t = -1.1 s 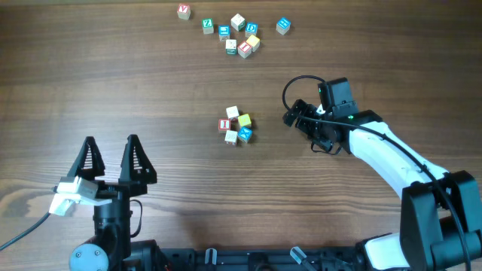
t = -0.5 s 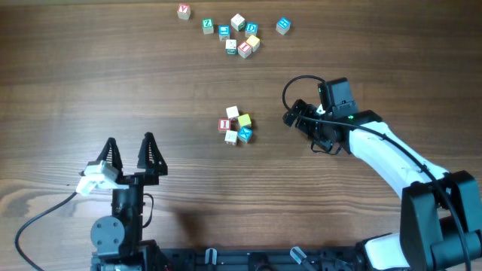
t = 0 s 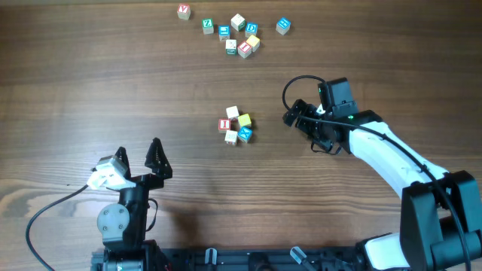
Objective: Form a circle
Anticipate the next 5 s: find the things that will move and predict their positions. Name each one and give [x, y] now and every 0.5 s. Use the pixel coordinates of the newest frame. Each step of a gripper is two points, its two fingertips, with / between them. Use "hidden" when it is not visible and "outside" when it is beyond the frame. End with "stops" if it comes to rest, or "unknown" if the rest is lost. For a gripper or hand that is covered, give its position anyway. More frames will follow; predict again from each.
robot's right gripper: [285, 117]/[311, 135] [285, 117]/[311, 135] [285, 117]/[311, 135] [285, 117]/[311, 135] [285, 117]/[311, 135] [301, 89]/[327, 104] [300, 104]/[326, 120] [304, 135]/[327, 145] [323, 140]/[341, 136] [333, 142]/[351, 138] [336, 141]/[354, 141]

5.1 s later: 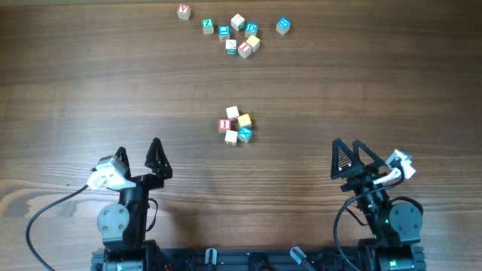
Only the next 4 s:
robot's right gripper: [336, 141]/[354, 141] [336, 141]/[355, 141] [326, 148]/[366, 134] stops

